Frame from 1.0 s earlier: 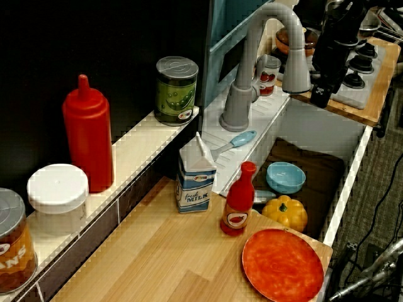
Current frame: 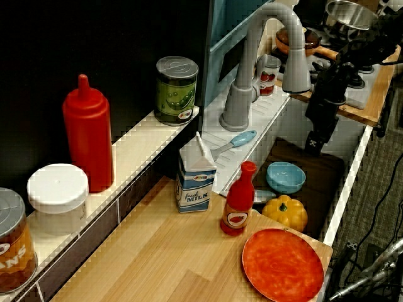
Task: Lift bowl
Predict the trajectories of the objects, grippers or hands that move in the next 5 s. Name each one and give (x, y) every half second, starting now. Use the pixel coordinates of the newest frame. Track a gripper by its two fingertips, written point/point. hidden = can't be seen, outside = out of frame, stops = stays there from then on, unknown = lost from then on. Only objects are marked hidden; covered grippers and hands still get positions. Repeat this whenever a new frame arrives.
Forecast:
blue bowl: (286, 177) (286, 177) (285, 177) (283, 177) (281, 176) (286, 178) (293, 182) (292, 184) (299, 180) (308, 171) (317, 160)
black robot gripper: (311, 155)/(317, 142) (306, 165)/(311, 153) (301, 172)/(306, 160) (295, 174)/(300, 161) (289, 176)/(294, 163) (291, 181)/(296, 169) (294, 185)/(298, 174) (295, 181)/(297, 174) (302, 174)/(304, 168) (311, 165)/(313, 159) (320, 153)/(322, 148)

